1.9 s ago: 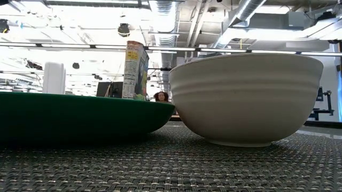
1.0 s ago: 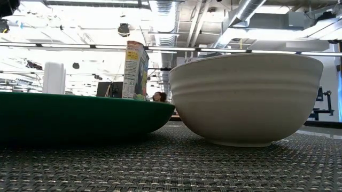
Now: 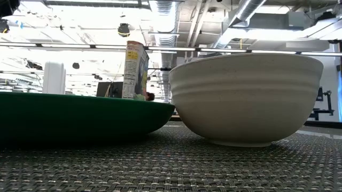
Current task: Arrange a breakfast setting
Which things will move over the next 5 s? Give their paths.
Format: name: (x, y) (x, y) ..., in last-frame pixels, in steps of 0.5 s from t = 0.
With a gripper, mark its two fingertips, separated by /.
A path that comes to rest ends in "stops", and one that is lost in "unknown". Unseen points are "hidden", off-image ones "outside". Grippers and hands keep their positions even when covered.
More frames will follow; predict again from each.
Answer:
robot's right gripper: outside outside outside outside outside outside outside outside outside/(188, 7) outside/(188, 7) outside/(189, 2)

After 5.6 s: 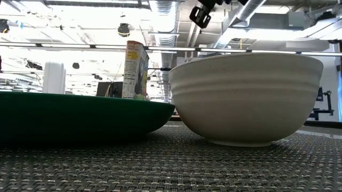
metal utensil: hidden (197, 15) (219, 28) (255, 55) (284, 85) (310, 112) (311, 119) (311, 123) (312, 127) (312, 131) (312, 135)
robot's right gripper: outside outside/(192, 1) (219, 25)/(220, 26) (250, 63)/(251, 65) (282, 92)/(283, 94) (288, 120)/(290, 122) (286, 127)/(287, 129) (292, 134)/(294, 136) (294, 137)/(295, 138) (291, 138)/(293, 139) (293, 138)/(299, 143)

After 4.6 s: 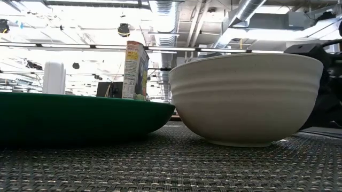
robot's right gripper: (292, 138)/(294, 140) (293, 138)/(299, 143) (291, 130)/(302, 141) (292, 86)/(303, 105) outside outside outside outside outside outside outside

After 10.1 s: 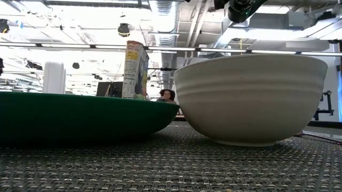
robot's left gripper: outside outside outside outside outside outside outside outside outside outside (147, 3)/outside

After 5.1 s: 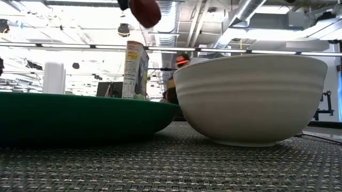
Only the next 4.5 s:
red apple: (145, 11) (155, 47) (167, 75) (171, 81) (174, 86) (177, 93) (180, 100) (180, 103) (182, 109) (182, 109)
robot's left gripper: (144, 10)/outside (156, 47)/(159, 32) (164, 74)/(172, 62) (168, 78)/(179, 67) (169, 83)/(185, 71) (174, 93)/(192, 82) (175, 95)/(193, 85) (176, 99)/(194, 88) (176, 104)/(194, 93) (176, 105)/(196, 94)
robot's right gripper: outside outside/(260, 7) outside/(262, 9) outside/(264, 11) outside/(264, 11) outside/(264, 8) stops

